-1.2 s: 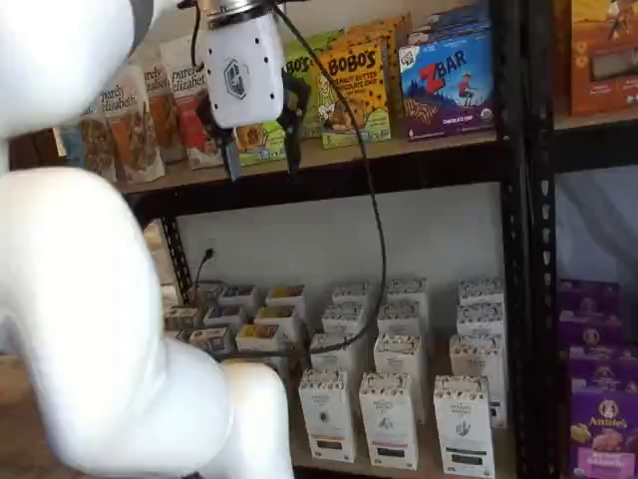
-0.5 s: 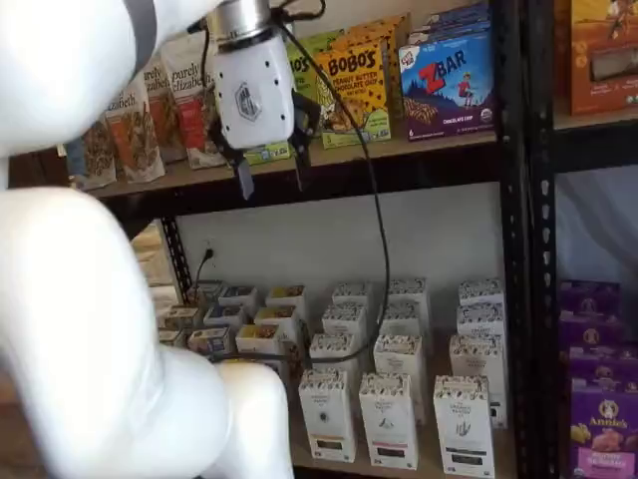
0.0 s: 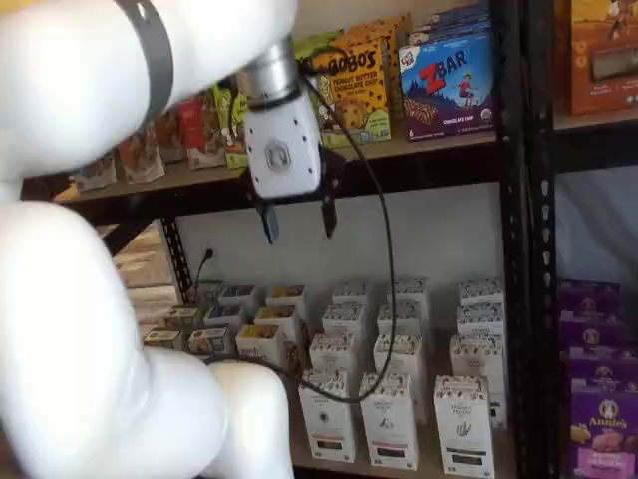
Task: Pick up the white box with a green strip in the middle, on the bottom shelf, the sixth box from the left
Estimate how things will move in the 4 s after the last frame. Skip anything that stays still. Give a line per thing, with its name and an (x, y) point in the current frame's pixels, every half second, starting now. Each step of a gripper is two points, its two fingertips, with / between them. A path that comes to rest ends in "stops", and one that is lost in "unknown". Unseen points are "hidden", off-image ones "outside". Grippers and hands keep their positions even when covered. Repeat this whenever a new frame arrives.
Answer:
gripper: (277, 234)/(329, 228) (302, 281)/(352, 277) (321, 318)/(370, 315) (346, 348)/(392, 344) (364, 366)/(409, 359) (372, 384)/(416, 381) (371, 389)/(414, 389) (379, 387)/(421, 387) (393, 398)/(434, 397)

